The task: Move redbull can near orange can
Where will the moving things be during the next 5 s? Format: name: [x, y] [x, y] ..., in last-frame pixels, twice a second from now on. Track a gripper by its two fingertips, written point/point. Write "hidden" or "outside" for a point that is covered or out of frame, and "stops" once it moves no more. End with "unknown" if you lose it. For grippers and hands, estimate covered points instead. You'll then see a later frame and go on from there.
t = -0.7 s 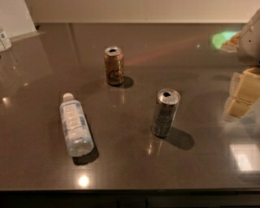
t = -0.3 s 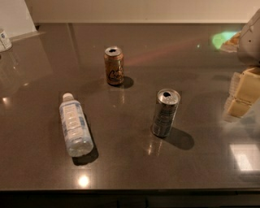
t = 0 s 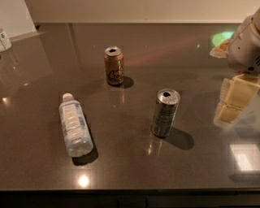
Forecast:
silver Red Bull can: [165, 113] [165, 113] [165, 113] [165, 113] [164, 111] [163, 107] [162, 103] [154, 92] [146, 80] [139, 73] [134, 71]
robot gripper with tan fingers: [219, 124]/[211, 54] [202, 128]/[193, 61] [185, 130]/[175, 66] [177, 132]/[167, 69] [171, 126]/[164, 73] [166, 116]/[163, 78] [161, 106]/[162, 82] [152, 94]/[154, 71] [143, 80]/[147, 59] [135, 72]/[140, 53] [131, 70]/[136, 52]

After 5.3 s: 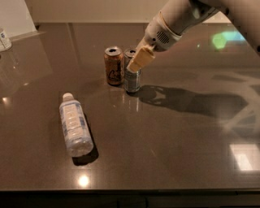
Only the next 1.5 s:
robot gripper with tan fingers: [129, 69]/[134, 51] [130, 70]/[135, 52] [129, 73]/[136, 49] [128, 77]/[137, 47]

